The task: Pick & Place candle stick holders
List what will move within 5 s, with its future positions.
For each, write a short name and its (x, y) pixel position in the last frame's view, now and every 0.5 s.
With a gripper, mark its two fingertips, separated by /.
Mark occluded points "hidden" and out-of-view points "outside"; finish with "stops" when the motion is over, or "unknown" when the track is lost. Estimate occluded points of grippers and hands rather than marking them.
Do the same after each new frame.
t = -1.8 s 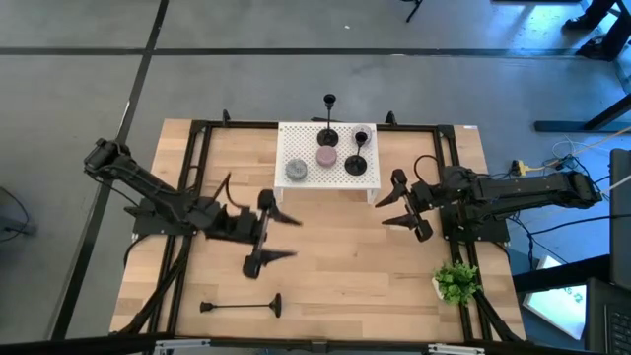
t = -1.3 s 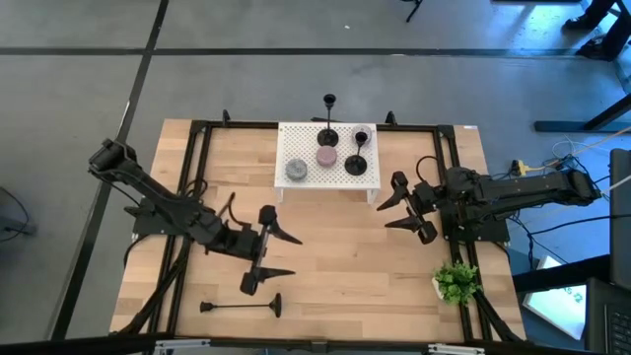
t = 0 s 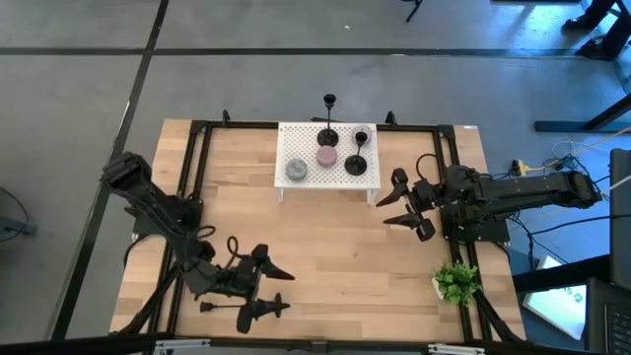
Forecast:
robot's left gripper: (293, 279)/(289, 305) (290, 302)/(284, 328) (290, 328)/outside (279, 339)/outside (268, 344)/outside (261, 346)/(265, 353) (253, 333)/(259, 339) (250, 339)/(251, 345) (227, 316)/(228, 320) (228, 306)/(229, 311) (225, 303)/(226, 308)
robot's right gripper: (383, 221)/(376, 206) (385, 228)/(377, 214) (385, 248)/(374, 234) (382, 255)/(372, 241) stops

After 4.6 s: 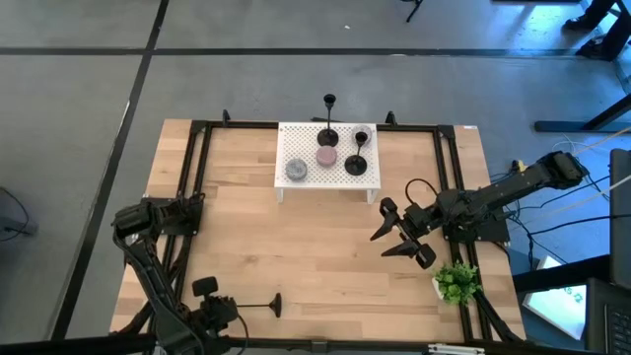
black candlestick holder: (242, 306) (242, 306) (242, 305) (242, 303) (242, 300) (243, 297) (245, 300) (264, 302) (292, 301) (297, 301) (299, 300)
robot's left gripper: (227, 305)/(228, 309) (226, 304)/(227, 309) (227, 303)/(229, 308) (228, 300)/(229, 305) (230, 300)/(231, 303) (231, 300)/(231, 302) (231, 300)/(231, 301) (250, 308)/(250, 309) (278, 301)/(278, 301) (285, 302)/(285, 302) (287, 299)/(287, 299)
robot's right gripper: (381, 254)/(371, 240) (380, 254)/(371, 240) (380, 253)/(370, 239) (380, 253)/(370, 239) (380, 253)/(370, 239) (380, 253)/(370, 239) (380, 253)/(370, 239) (376, 251)/(368, 237) (339, 264)/(333, 249) (316, 283)/(313, 267) (321, 296)/(315, 280)

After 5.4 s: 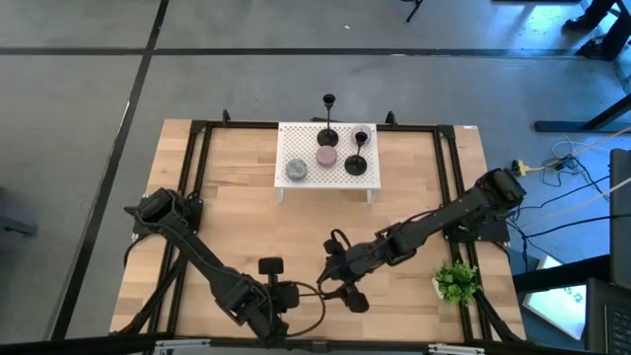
black candlestick holder: (303, 295) (306, 295) (307, 293) (308, 292) (309, 291) (308, 291) (306, 289) (302, 286) (297, 282) (292, 279) (300, 288)
robot's left gripper: (291, 294)/(291, 295) (296, 294)/(296, 294) (300, 292)/(300, 293) (302, 292)/(302, 293) (303, 292)/(303, 293) (303, 293)/(303, 295) (309, 281)/(309, 296) (297, 270)/(302, 289) (240, 293)/(246, 315) (238, 298)/(242, 319) (243, 293)/(247, 312)
robot's right gripper: (323, 298)/(318, 283) (323, 298)/(318, 283) (326, 297)/(322, 282) (326, 294)/(324, 285) (327, 290)/(327, 289) (328, 290)/(328, 290) (328, 289)/(328, 289) (319, 283)/(319, 282) (303, 282)/(302, 282) (301, 282)/(301, 282) (306, 287)/(306, 287)

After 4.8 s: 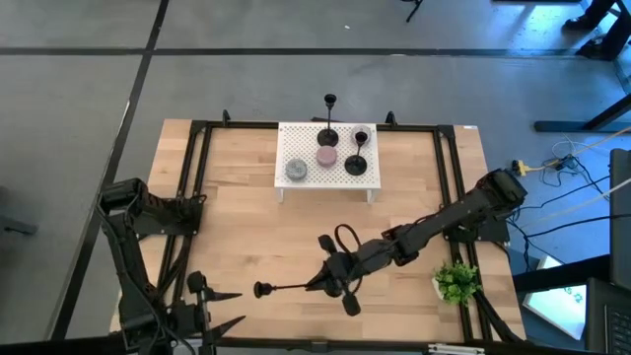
black candlestick holder: (297, 286) (306, 290) (313, 298) (320, 308) (327, 305) (334, 294) (350, 279) (345, 273) (343, 273) (341, 271) (339, 269)
robot's left gripper: (241, 295)/(244, 315) (247, 288)/(252, 307) (258, 278)/(264, 296) (267, 266)/(275, 283) (282, 262)/(289, 279) (290, 267)/(296, 284) (312, 273)/(316, 292) (337, 275)/(337, 293) (344, 266)/(343, 284) (348, 261)/(348, 278) (348, 263)/(348, 276)
robot's right gripper: (305, 287)/(305, 287) (311, 291)/(311, 291) (315, 297)/(314, 296) (321, 309)/(321, 309) (323, 305)/(323, 305) (327, 297)/(327, 297) (342, 284)/(342, 283) (339, 278)/(339, 277) (337, 277)/(337, 276) (335, 273)/(335, 272) (334, 269)/(334, 268)

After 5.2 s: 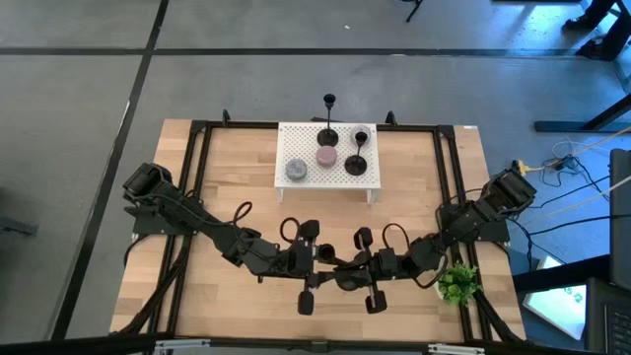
black candlestick holder: (338, 268) (338, 270) (337, 272) (336, 273) (331, 271) (319, 251) (309, 226) (305, 214) (307, 215) (307, 196) (302, 173)
robot's left gripper: (348, 266)/(348, 273) (348, 271)/(348, 271) (347, 272)/(347, 273) (345, 272)/(345, 273) (343, 273)/(343, 274) (325, 248)/(325, 248) (314, 212)/(314, 212) (312, 214)/(312, 215) (319, 217)/(319, 218) (316, 198)/(316, 198) (312, 175)/(312, 176)
robot's right gripper: (333, 269)/(333, 268) (334, 275)/(334, 273) (335, 278)/(333, 266) (333, 278)/(331, 261) (337, 280)/(333, 264) (335, 276)/(331, 261) (336, 282)/(332, 267) (332, 271)/(328, 256) (340, 266)/(334, 252) (337, 224)/(334, 210) (340, 204)/(337, 190)

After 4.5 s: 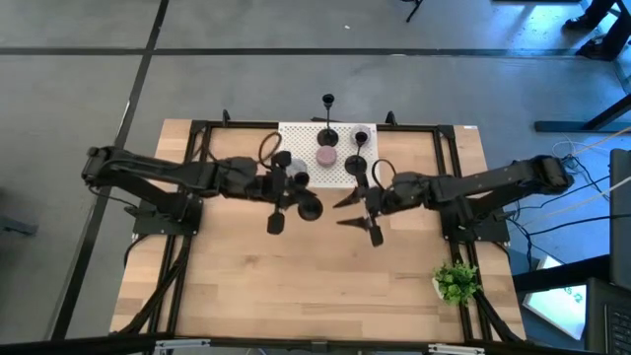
black candlestick holder: (307, 196) (302, 173) (296, 153) (290, 134) (286, 117) (290, 105) stops
robot's left gripper: (316, 198)/(316, 198) (312, 175)/(312, 176) (306, 162)/(306, 163) (301, 142)/(301, 143) (294, 118)/(294, 118) (298, 105)/(298, 105) (302, 111)/(302, 112) stops
robot's right gripper: (337, 224)/(334, 210) (340, 204)/(337, 190) (355, 191)/(357, 178) (368, 179)/(372, 167) (374, 174)/(379, 163) (386, 169)/(391, 159) stops

